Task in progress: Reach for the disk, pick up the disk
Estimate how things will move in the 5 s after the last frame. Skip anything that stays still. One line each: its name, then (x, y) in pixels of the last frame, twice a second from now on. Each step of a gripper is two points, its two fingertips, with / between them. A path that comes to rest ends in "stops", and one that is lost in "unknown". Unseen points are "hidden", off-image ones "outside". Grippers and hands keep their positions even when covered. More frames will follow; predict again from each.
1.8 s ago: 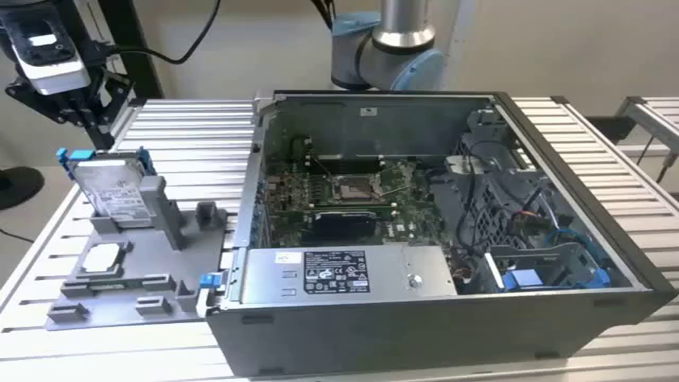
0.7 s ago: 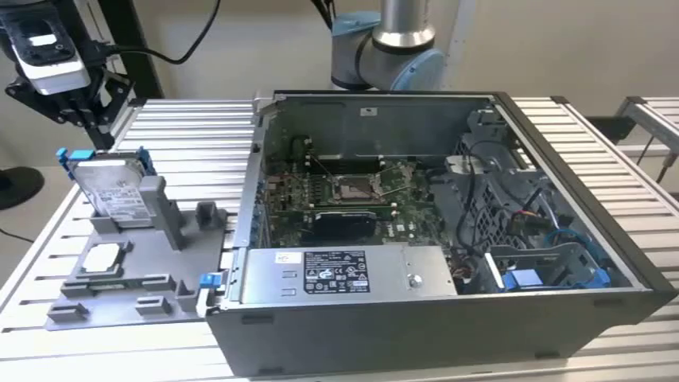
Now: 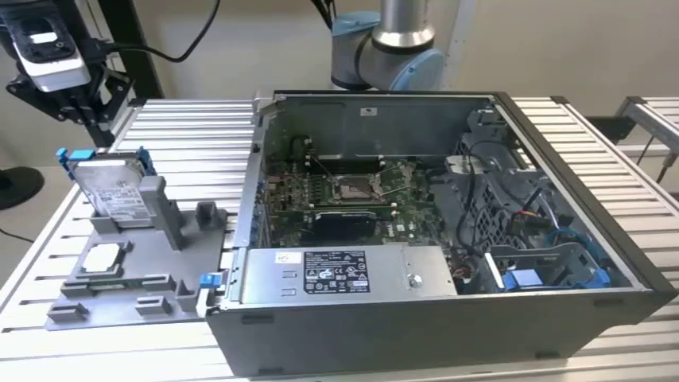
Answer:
gripper: (108, 144)/(108, 144) (103, 143)/(103, 143) (97, 142)/(97, 142) (91, 141)/(91, 141) (85, 141)/(85, 141) (79, 140)/(79, 140) (73, 139)/(73, 139) (69, 138)/(69, 138) stops

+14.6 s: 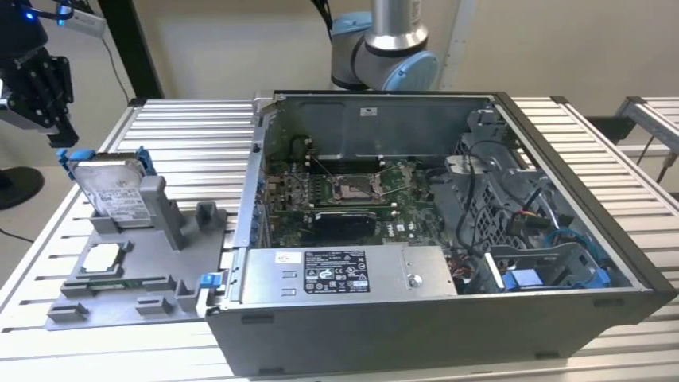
gripper: (66, 144)/(66, 144) (66, 144)/(66, 144) (66, 144)/(66, 144) (66, 144)/(66, 144) (66, 144)/(66, 144) (74, 117)/(47, 157) (74, 118)/(47, 158) (76, 122)/(49, 161) (77, 126)/(51, 166) (79, 129)/(53, 169) (81, 129)/(56, 170)

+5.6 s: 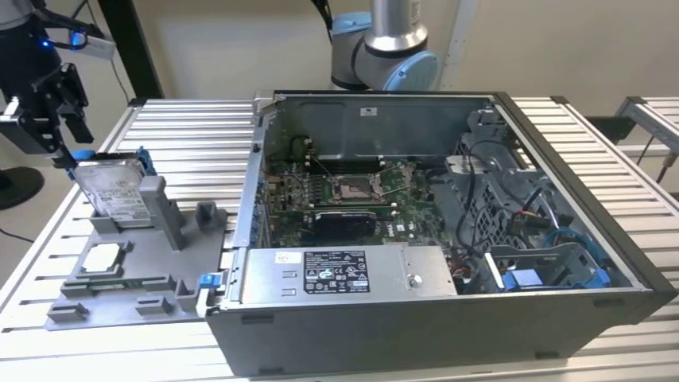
gripper: (83, 129)/(60, 171) (85, 131)/(63, 173) (86, 134)/(65, 176) (88, 137)/(67, 179) (90, 140)/(69, 183) (92, 144)/(72, 187) (94, 148)/(74, 190) (96, 151)/(77, 193) stops

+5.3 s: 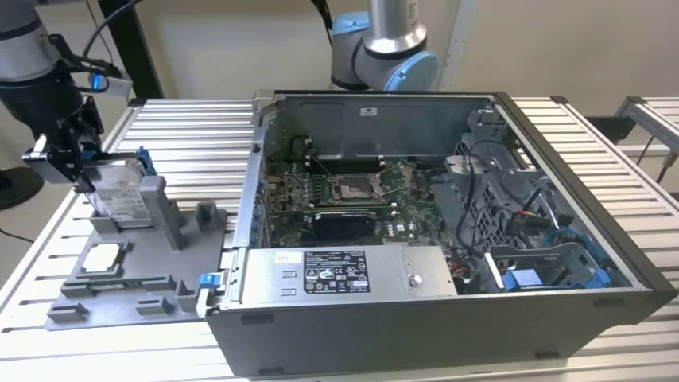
gripper: (98, 153)/(80, 196) (100, 156)/(82, 199) (102, 160)/(84, 202) (103, 162)/(86, 205) (103, 163)/(86, 205) (104, 163)/(86, 205) (104, 163)/(86, 205) (99, 189)/(99, 189) stops

